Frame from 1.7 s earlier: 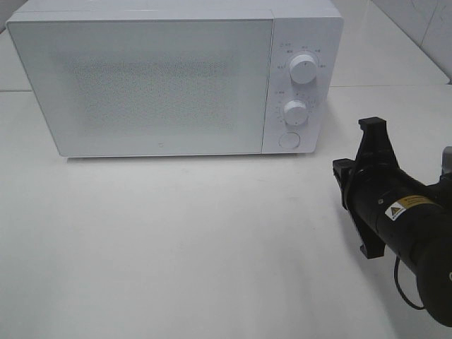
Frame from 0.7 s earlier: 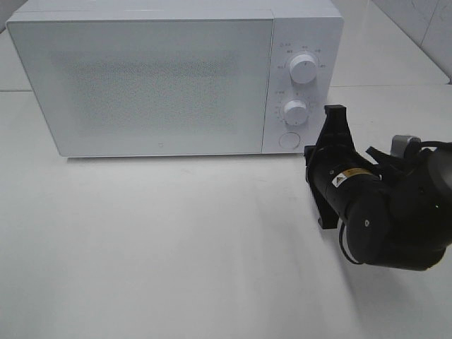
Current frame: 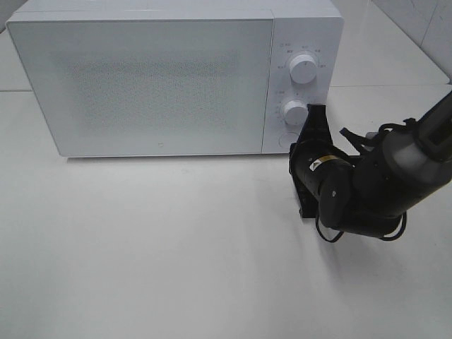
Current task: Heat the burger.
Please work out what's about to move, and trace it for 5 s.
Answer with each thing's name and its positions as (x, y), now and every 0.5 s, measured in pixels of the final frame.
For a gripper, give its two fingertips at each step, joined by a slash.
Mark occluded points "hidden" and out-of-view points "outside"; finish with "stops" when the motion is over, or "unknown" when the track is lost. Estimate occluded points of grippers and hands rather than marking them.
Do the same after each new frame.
white microwave door: (144, 88) (144, 88) (144, 88) (144, 88) (129, 121) (111, 140) (93, 154) stops
right gripper: (295, 146)/(297, 153) (290, 143)/(292, 149) (289, 140)/(290, 146) (288, 139)/(289, 144) (288, 138)/(289, 144) (289, 138)/(290, 144) (290, 137)/(291, 143) (298, 145)/(299, 153) (295, 155)/(297, 161) (290, 146)/(311, 189) (314, 161)/(332, 184)

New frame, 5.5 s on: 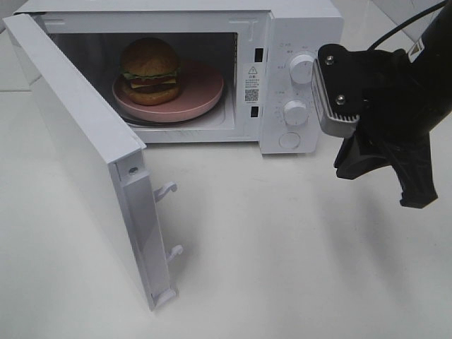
right gripper: (338, 165)/(342, 175) (325, 170)/(330, 176) (293, 162)/(297, 166) (249, 146)/(253, 149) (217, 134)/(222, 138) (196, 129)/(201, 136) (179, 119)/(181, 137) (176, 109)/(177, 131) (175, 108)/(177, 124) (176, 109)/(178, 120) (182, 111)/(184, 120)

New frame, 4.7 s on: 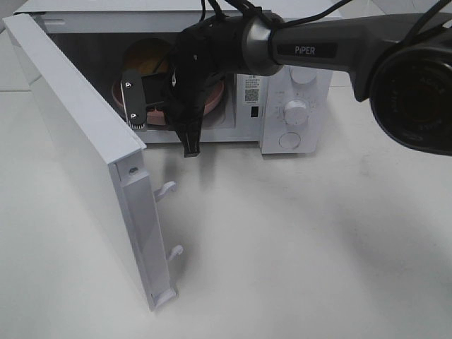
burger: (152, 71) (145, 77) (143, 83) (151, 88) (168, 93) (198, 101) (228, 110) (278, 115) (345, 118) (420, 125) hidden
pink plate: (168, 90) (164, 96) (164, 102) (173, 108) (191, 114) (221, 127) (251, 140) (301, 151) (369, 161) (443, 170) (450, 148)
right gripper: (177, 109)/(178, 119) (185, 112)/(186, 121) (196, 114)/(198, 124) (215, 119)/(217, 128) (235, 131)/(238, 141) (262, 156)/(266, 169) (289, 181)/(295, 196) (337, 201)/(343, 217) (404, 216)/(408, 232) outside outside

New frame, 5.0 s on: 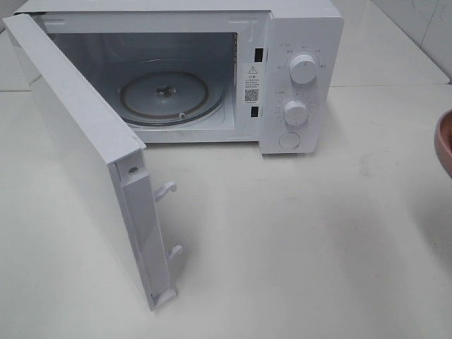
right gripper: outside outside outside outside outside outside (443, 244)/(432, 265) (439, 233)/(434, 253) (406, 225)/(431, 239) outside outside

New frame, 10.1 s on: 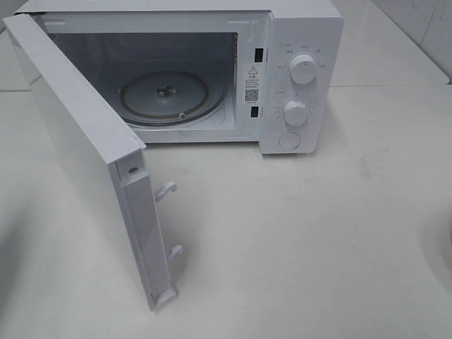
white microwave door: (93, 154) (93, 154) (111, 140) (134, 119) (144, 101) (145, 93) (144, 89) stops
left gripper: outside (49, 131)/(54, 138) (83, 129)/(88, 135) (116, 100)/(122, 105) (143, 67)/(150, 72) (185, 68)/(192, 71) (209, 67)/(216, 70) (217, 69)/(224, 72) (203, 117)/(211, 118) (184, 176)/(193, 175) (165, 235)/(174, 232)

